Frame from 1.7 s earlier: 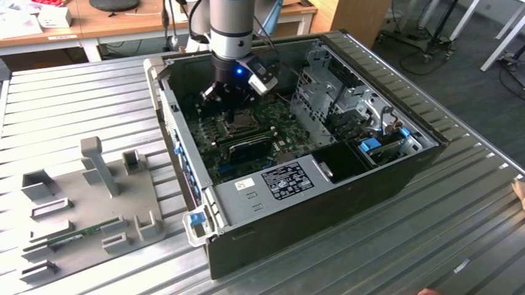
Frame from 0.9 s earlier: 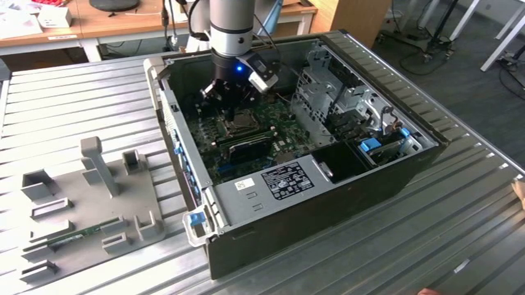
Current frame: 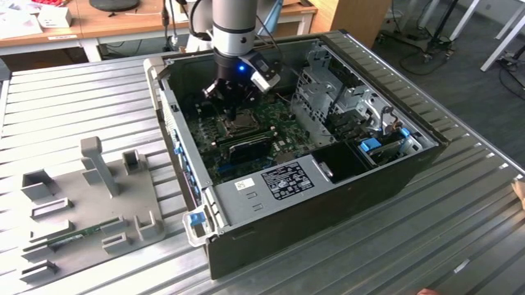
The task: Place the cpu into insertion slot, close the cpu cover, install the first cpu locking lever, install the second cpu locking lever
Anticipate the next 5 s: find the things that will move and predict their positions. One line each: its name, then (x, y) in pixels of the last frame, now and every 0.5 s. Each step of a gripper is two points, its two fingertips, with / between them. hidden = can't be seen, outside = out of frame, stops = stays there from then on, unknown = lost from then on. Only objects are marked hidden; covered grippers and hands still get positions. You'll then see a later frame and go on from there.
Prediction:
gripper: (234, 117)/(234, 117) (238, 116)/(238, 116) (242, 114)/(242, 114) (243, 114)/(243, 114) stops

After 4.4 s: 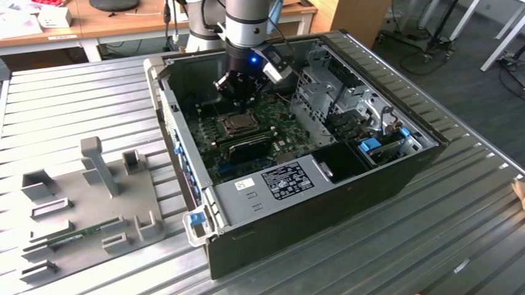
gripper: (242, 110)/(242, 110) (242, 110)/(242, 110) (242, 110)/(241, 110) (238, 111)/(238, 112) (233, 113)/(233, 113) (227, 114)/(227, 114) (223, 115)/(223, 115) (219, 116)/(219, 117) (216, 117)/(216, 117) stops

